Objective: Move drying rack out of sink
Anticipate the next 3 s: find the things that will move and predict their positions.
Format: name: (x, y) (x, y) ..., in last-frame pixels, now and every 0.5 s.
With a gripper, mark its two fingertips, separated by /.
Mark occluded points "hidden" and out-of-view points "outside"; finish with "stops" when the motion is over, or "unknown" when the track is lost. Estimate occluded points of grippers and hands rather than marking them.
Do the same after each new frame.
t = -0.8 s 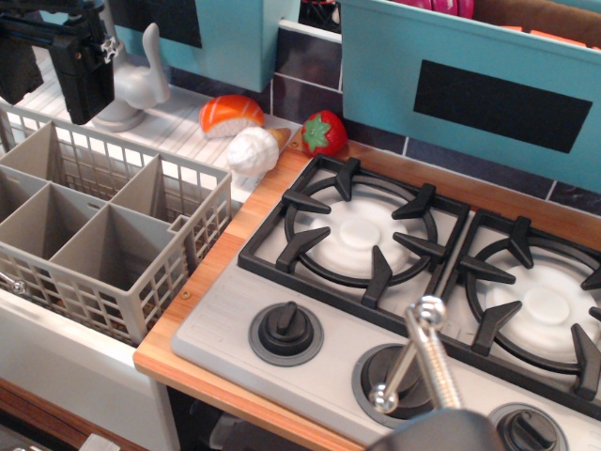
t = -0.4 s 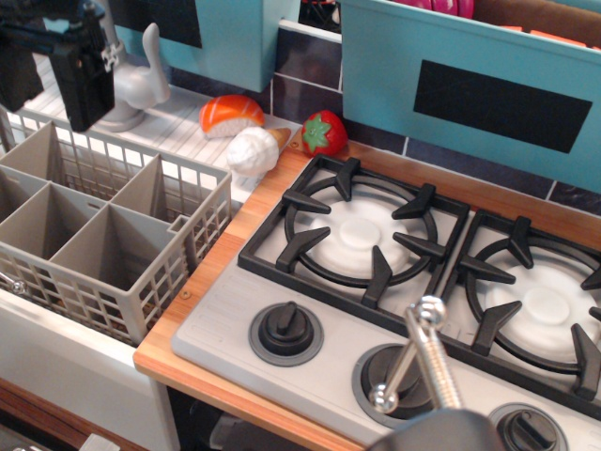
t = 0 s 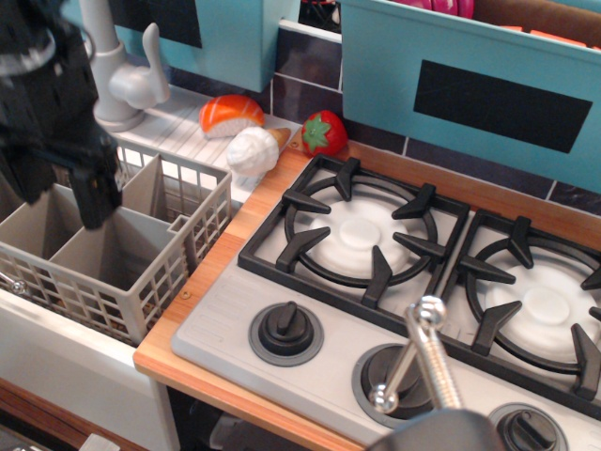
gray plastic drying rack: (94, 230) (94, 230) (94, 230) (97, 205) (105, 158) (162, 158) (277, 209)
black robot gripper: (33, 200)/(97, 225) (56, 235)/(100, 253) (79, 270)/(103, 281) (72, 223)/(95, 232) (69, 157)/(92, 163) (180, 156)/(211, 163) (331, 220)/(362, 229)

